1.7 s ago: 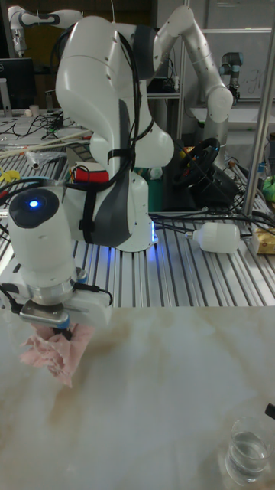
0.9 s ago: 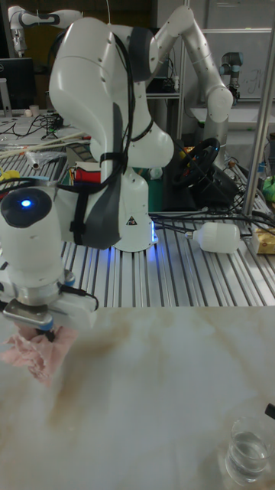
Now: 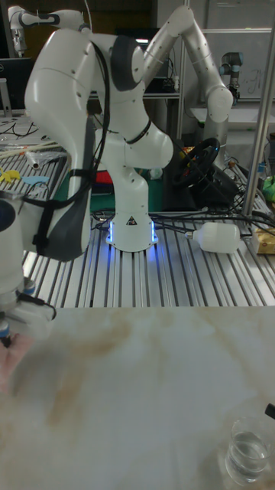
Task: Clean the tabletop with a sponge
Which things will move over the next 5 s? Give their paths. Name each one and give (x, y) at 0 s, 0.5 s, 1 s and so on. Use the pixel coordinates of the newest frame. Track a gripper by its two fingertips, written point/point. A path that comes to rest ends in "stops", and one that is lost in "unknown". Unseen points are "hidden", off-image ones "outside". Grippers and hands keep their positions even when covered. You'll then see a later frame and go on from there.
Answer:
pink cloth: (0, 358) (11, 367) (21, 376) (36, 373) (52, 366) (49, 367) (41, 370) (33, 373) (45, 358) (44, 350) (22, 350)
robot gripper: (0, 345)/(8, 347) (13, 356)/(20, 359) (25, 368)/(33, 370) (40, 365)/(48, 367) (55, 358)/(63, 360) (52, 359)/(60, 361) (44, 362)/(52, 364) (36, 365)/(44, 367) (48, 352)/(56, 354) (47, 345)/(55, 346) (27, 346)/(35, 347)

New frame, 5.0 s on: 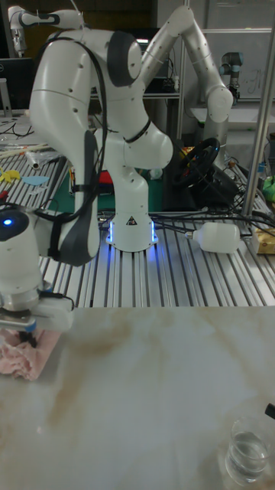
pink cloth: (22, 350) (32, 360) (41, 370) (53, 369) (69, 360) (76, 351) (66, 354) (44, 365) (35, 371) (50, 365) (66, 359)
robot gripper: (27, 346)/(35, 347) (36, 355)/(44, 357) (45, 364)/(53, 366) (56, 363)/(64, 365) (70, 354)/(78, 355) (78, 345)/(86, 347) (68, 348)/(76, 350) (46, 359)/(54, 361) (36, 364)/(44, 366) (51, 358)/(60, 359) (66, 351)/(75, 352)

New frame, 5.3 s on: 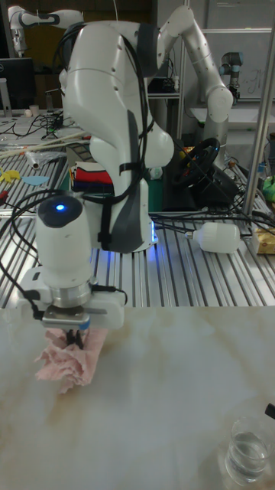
pink cloth: (72, 357) (82, 356) (91, 355) (99, 355) (107, 355) (115, 354) (123, 354) (131, 354) (138, 354) (146, 353) (150, 353)
robot gripper: (72, 348)/(81, 349) (81, 347)/(91, 348) (91, 347)/(100, 347) (96, 346)/(110, 347) (102, 345)/(120, 346) (107, 345)/(129, 345) (113, 344)/(139, 345) (118, 344)/(149, 344) (124, 343)/(159, 344) (129, 343)/(168, 343) (130, 341)/(171, 342)

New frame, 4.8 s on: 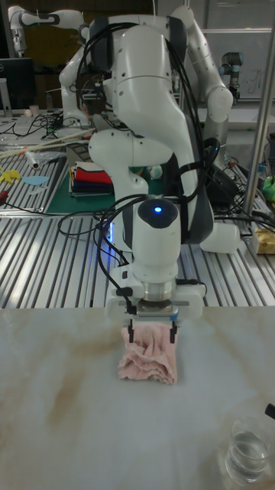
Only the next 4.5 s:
robot gripper: (131, 342)/(172, 343) (127, 339)/(170, 340) (121, 325)/(166, 326) (116, 302)/(161, 303) (114, 274)/(157, 277) (119, 274)/(152, 276) (123, 274)/(147, 276) (127, 273)/(144, 275) (131, 274)/(140, 275) (133, 274)/(138, 274)

